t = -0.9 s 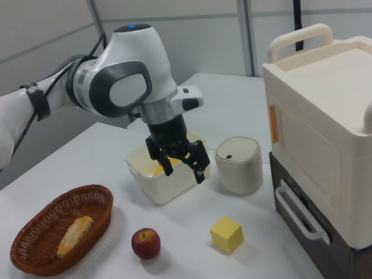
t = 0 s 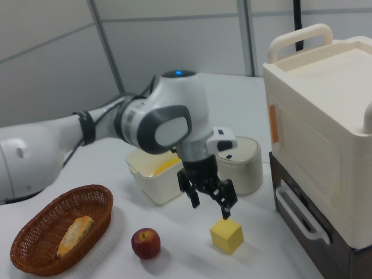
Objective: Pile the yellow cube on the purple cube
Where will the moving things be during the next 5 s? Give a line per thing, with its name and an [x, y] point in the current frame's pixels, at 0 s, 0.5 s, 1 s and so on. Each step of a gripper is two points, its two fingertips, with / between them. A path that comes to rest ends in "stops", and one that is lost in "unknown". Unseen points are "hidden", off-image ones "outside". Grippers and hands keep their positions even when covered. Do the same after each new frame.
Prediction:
gripper: [226, 217]/[198, 207] [233, 238]/[207, 227] [232, 239]/[208, 227] [231, 234]/[216, 226] [234, 240]/[217, 229] [248, 268]/[229, 254] outside outside outside outside [256, 278]/[218, 258]

